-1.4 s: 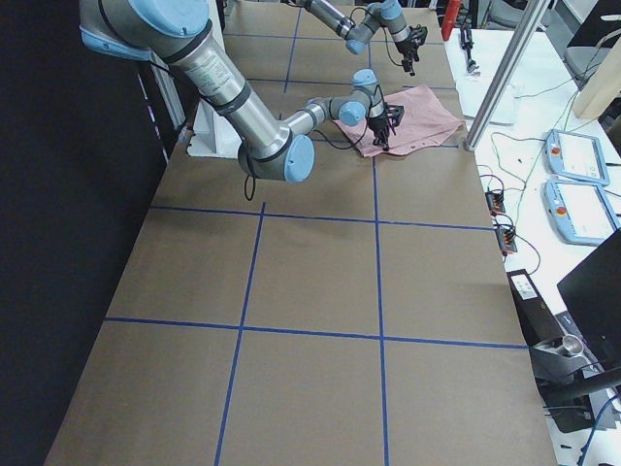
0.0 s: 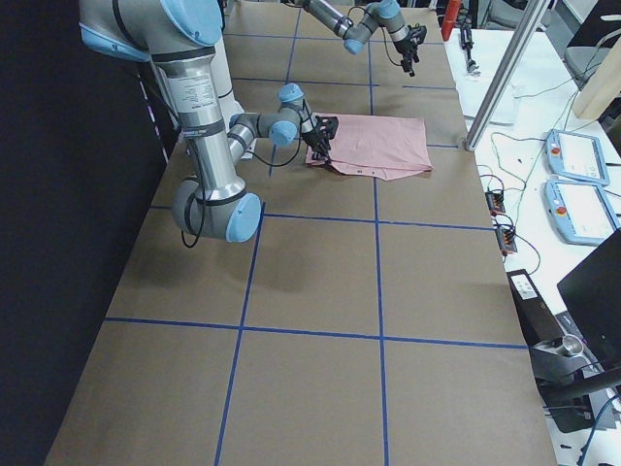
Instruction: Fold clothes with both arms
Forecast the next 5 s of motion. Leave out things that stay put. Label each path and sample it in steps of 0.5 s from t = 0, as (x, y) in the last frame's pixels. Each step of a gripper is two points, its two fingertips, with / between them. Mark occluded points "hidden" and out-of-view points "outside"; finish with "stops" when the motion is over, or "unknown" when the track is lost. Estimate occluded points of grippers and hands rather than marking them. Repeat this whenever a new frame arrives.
robot's left gripper: (416, 66)/(411, 78) (415, 66)/(410, 79) (415, 67)/(410, 79) (414, 67)/(409, 80) (413, 69)/(408, 82) (411, 72)/(407, 84) (411, 72)/(406, 84) (410, 72)/(406, 85) (410, 73)/(405, 85) stops
robot's right gripper: (326, 163)/(326, 164) (322, 151)/(320, 162) (312, 146)/(312, 158) (307, 153)/(308, 161) (307, 157)/(308, 160) (309, 159)/(309, 159) (308, 167)/(308, 167) (301, 171)/(301, 171) (307, 157)/(307, 166) (321, 152)/(321, 165) (322, 162)/(322, 172)

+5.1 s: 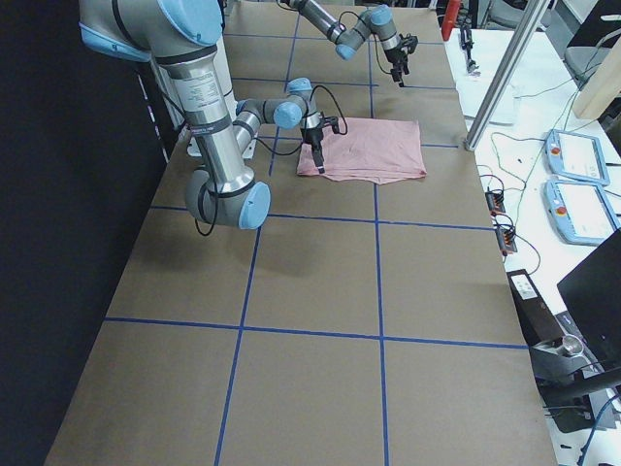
robot's left gripper: (406, 77)/(401, 89) (405, 77)/(400, 88) (405, 77)/(400, 88) (395, 79)/(392, 89) (352, 93)/(350, 98) (319, 105)/(323, 107) (311, 115)/(315, 116) (305, 118)/(309, 120) stops
robot's right gripper: (322, 163)/(323, 174) (325, 170)/(326, 180) (324, 182)/(326, 192) (323, 165)/(324, 179) (322, 152)/(318, 172) (324, 147)/(316, 168) (324, 147)/(317, 168) (324, 147)/(317, 168) (324, 147)/(317, 168) (322, 146)/(314, 167) (314, 144)/(304, 157)

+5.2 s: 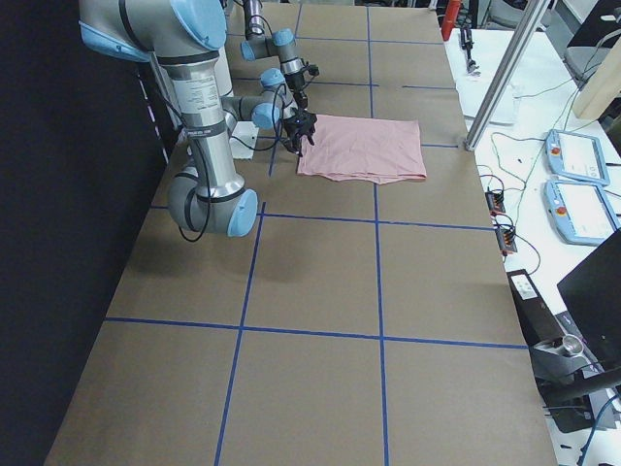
pink cloth: (362, 149) (362, 149) (362, 149) (362, 149) (362, 149) (362, 149) (361, 148) (357, 144) (349, 144) (341, 144) (334, 144)
robot's left gripper: (306, 119)/(306, 119) (305, 118)/(306, 118) (305, 118)/(306, 118) (305, 118)/(306, 118) (306, 118)/(306, 118) (305, 117)/(306, 117) (305, 117)/(305, 117) (298, 101)/(298, 101) (284, 72)/(284, 72) (301, 81)/(301, 81) (330, 89)/(330, 90)
robot's right gripper: (312, 146)/(302, 157) (312, 153)/(302, 163) (312, 157)/(304, 166) (313, 159)/(305, 167) (313, 161)/(304, 169) (312, 163)/(306, 169) (310, 164)/(309, 165) (309, 145)/(308, 146) (293, 122)/(292, 123) (311, 132)/(310, 133) (339, 147)/(338, 148)

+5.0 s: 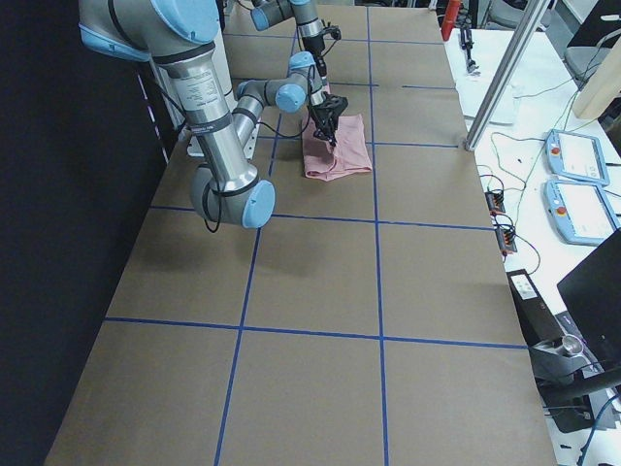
robot's left gripper: (328, 88)/(328, 89) (349, 105)/(349, 105) (352, 107)/(353, 108) (352, 91)/(351, 98) (351, 87)/(351, 96) (351, 87)/(351, 95) (350, 87)/(350, 95) (350, 90)/(350, 98) (345, 109)/(346, 119) (347, 116)/(347, 128) (375, 107)/(376, 121)
robot's right gripper: (337, 146)/(337, 147) (353, 154)/(352, 155) (358, 155)/(356, 158) (357, 135)/(351, 149) (343, 137)/(343, 150) (340, 144)/(342, 156) (369, 158)/(371, 169) (400, 164)/(404, 176) (402, 153)/(406, 168) stops

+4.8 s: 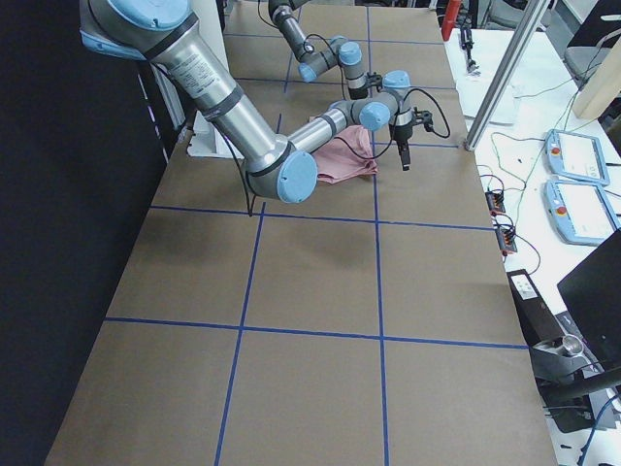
robot's left gripper: (361, 114)/(363, 126) (390, 95)/(390, 108) (383, 78)/(380, 90) (387, 33)/(379, 45) outside/(364, 6) outside outside/(333, 1) outside outside stops
robot's right gripper: (402, 155)/(406, 170) (401, 156)/(405, 171) (402, 160)/(406, 177) (404, 196)/(415, 218) (369, 270)/(379, 301) (323, 318)/(324, 353) (323, 312)/(323, 347) (319, 313)/(320, 348) (314, 316)/(315, 351) (312, 317)/(312, 352) (310, 318)/(310, 354)

